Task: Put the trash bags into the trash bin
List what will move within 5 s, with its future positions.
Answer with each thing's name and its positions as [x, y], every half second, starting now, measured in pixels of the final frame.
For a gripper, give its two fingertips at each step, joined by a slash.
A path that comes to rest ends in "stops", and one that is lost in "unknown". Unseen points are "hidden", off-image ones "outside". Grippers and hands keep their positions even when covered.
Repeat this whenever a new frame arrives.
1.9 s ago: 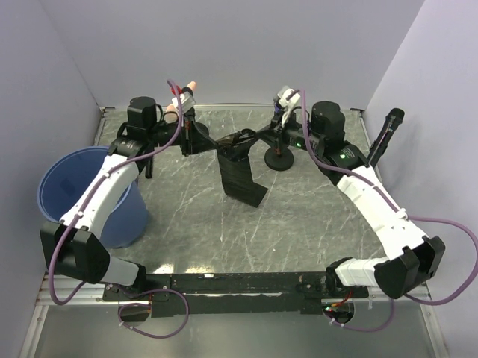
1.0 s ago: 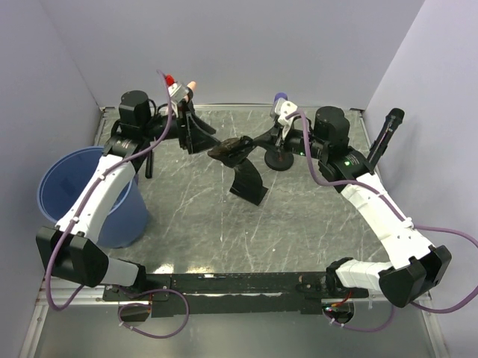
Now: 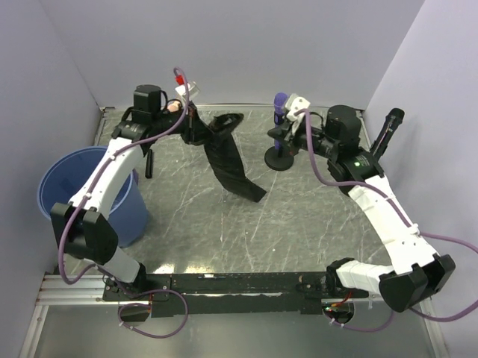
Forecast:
black plastic trash bag: [231, 159] [227, 149] [229, 145] [230, 146] [226, 147] [232, 153] [238, 161] [238, 169] [237, 167] [249, 156] [262, 148]
robot's left gripper: [217, 135]/[217, 135] [214, 128]/[214, 128] [219, 121]/[219, 121] [219, 125]/[219, 125] [213, 126]/[213, 126] [199, 128]/[199, 128] [213, 142]/[213, 142] [215, 143]/[215, 143] [216, 141]/[216, 141] [213, 147]/[213, 147] [208, 149]/[208, 149]
robot's right gripper: [268, 132]/[268, 132] [253, 132]/[265, 121] [227, 123]/[239, 117] [227, 120]/[235, 115] [244, 129]/[244, 129] [276, 140]/[276, 140] [262, 147]/[272, 131] [247, 157]/[252, 136] [236, 164]/[243, 149] [265, 137]/[265, 137] [299, 138]/[299, 138]

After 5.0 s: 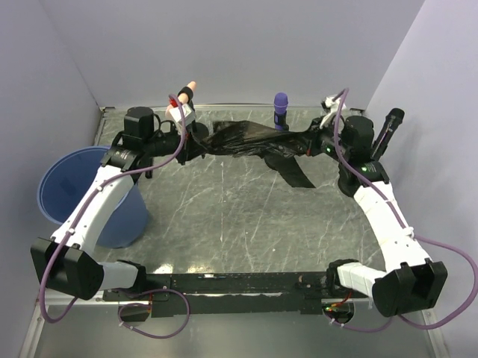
black plastic trash bag: [263, 148] [249, 151] [250, 152] [252, 145] [249, 145] [237, 154] [229, 158] [229, 158] [233, 156] [239, 152] [248, 141]
robot's left gripper: [208, 149]/[208, 149] [208, 149]/[208, 149] [213, 139]/[213, 139] [212, 142]/[212, 142] [207, 131]/[207, 131] [206, 127]/[206, 127] [210, 134]/[210, 134] [212, 129]/[212, 129] [205, 123]/[213, 141] [223, 139]/[230, 170] [231, 122]/[245, 150]
robot's right gripper: [296, 136]/[296, 136] [289, 159]/[299, 152] [273, 161]/[284, 145] [265, 141]/[274, 118] [276, 167]/[286, 142] [279, 153]/[290, 128] [276, 158]/[285, 133] [249, 161]/[250, 140] [245, 155]/[245, 155] [248, 141]/[248, 141] [260, 125]/[260, 125]

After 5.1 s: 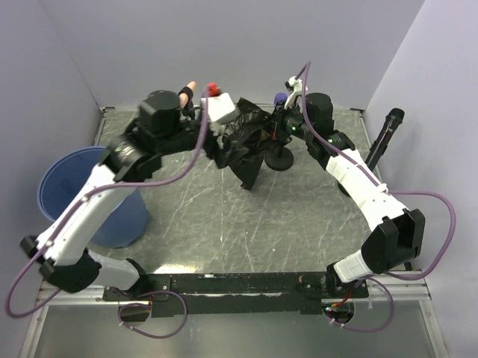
black plastic trash bag: [249, 139] [261, 136] [268, 139] [280, 141] [275, 146] [273, 163] [275, 169] [270, 154] [269, 142] [257, 97] [238, 84]
robot's left gripper: [235, 121]/[250, 149] [254, 140]/[255, 143] [206, 112]/[206, 112] [221, 122]/[236, 146] [254, 110]/[261, 138] [269, 106]/[264, 133] [257, 148]/[257, 148] [235, 126]/[235, 126] [221, 123]/[221, 123] [215, 50]/[215, 50] [217, 110]/[217, 110]
robot's right gripper: [260, 124]/[260, 124] [266, 122]/[266, 122] [291, 135]/[291, 135] [292, 137]/[292, 137] [277, 148]/[277, 148] [275, 154]/[275, 154] [278, 153]/[278, 153] [294, 140]/[294, 140] [304, 132]/[304, 132] [301, 38]/[301, 38] [284, 124]/[284, 124]

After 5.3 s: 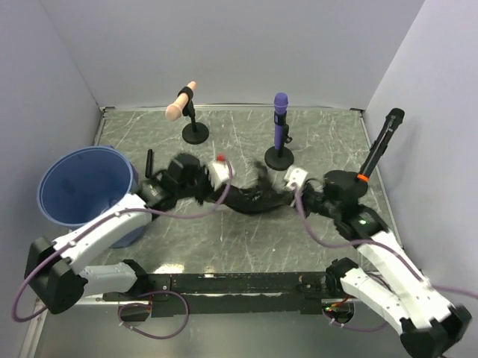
black plastic trash bag: [252, 195] [261, 60] [261, 83] [255, 151] [245, 77] [241, 128] [253, 122] [262, 74] [245, 153] [247, 130] [255, 103]
robot's left gripper: [218, 186]/[218, 186] [215, 11]/[215, 11] [201, 58]/[201, 58] [228, 171]/[228, 171] [202, 39]/[202, 39] [218, 145]/[218, 145] [219, 157]/[219, 157] [195, 10]/[195, 10] [215, 193]/[215, 193] [216, 74]/[216, 74] [183, 54]/[183, 54]
robot's right gripper: [281, 197]/[281, 197] [292, 5]/[292, 5] [305, 68]/[305, 68] [268, 185]/[268, 185] [287, 39]/[287, 39] [268, 135]/[268, 135] [276, 152]/[276, 152] [302, 3]/[302, 3] [265, 185]/[265, 185] [277, 80]/[277, 80] [289, 74]/[289, 74]

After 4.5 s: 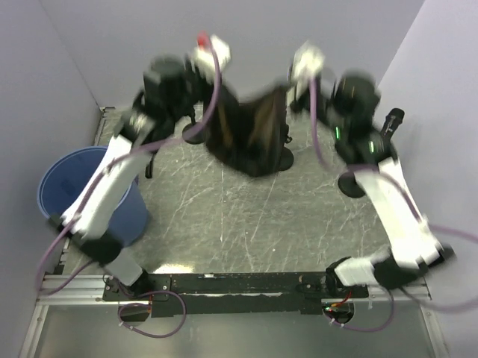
black plastic trash bag: [246, 131] [254, 104] [246, 115] [238, 88] [243, 148] [246, 149] [215, 127] [201, 109] [200, 98] [201, 94] [199, 94]
robot's left gripper: [216, 74]/[216, 74] [183, 54]/[183, 54] [218, 179]/[218, 179] [194, 19]/[194, 19] [223, 185]/[223, 185] [214, 108]/[214, 108] [201, 87]/[201, 87] [191, 50]/[191, 50] [186, 38]/[186, 38] [181, 34]/[181, 34] [178, 34]/[178, 34]
robot's right gripper: [277, 80]/[277, 80] [289, 75]/[289, 75] [269, 187]/[269, 187] [291, 18]/[291, 18] [267, 184]/[267, 184] [270, 109]/[273, 106] [252, 165]/[264, 148] [230, 170]/[238, 146] [211, 149]/[223, 127] [216, 138]/[231, 120] [217, 128]/[222, 120]

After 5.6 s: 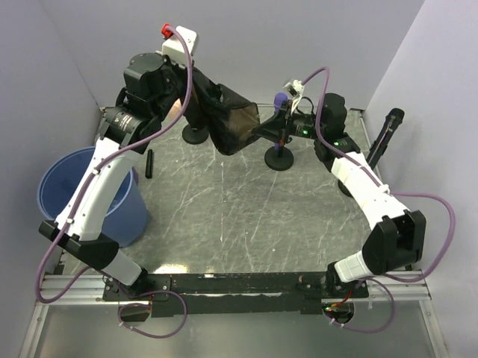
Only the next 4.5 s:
black plastic trash bag: [223, 114] [237, 42] [235, 78] [235, 138] [232, 9] [236, 8] [240, 7] [252, 82] [244, 179] [224, 182]
robot's left gripper: [188, 68]/[188, 68] [174, 7]/[174, 7] [208, 154]/[208, 154] [205, 96]/[205, 96] [146, 7]/[146, 7] [213, 195]/[213, 195] [195, 17]/[195, 17] [208, 61]/[208, 61] [220, 146]/[220, 146] [222, 143]/[222, 143]
robot's right gripper: [252, 131]/[252, 131] [292, 16]/[292, 16] [272, 162]/[272, 162] [275, 99]/[275, 99] [313, 27]/[313, 27] [273, 207]/[273, 207] [285, 46]/[285, 46] [281, 80]/[281, 80] [272, 183]/[272, 183] [269, 203]/[277, 186]

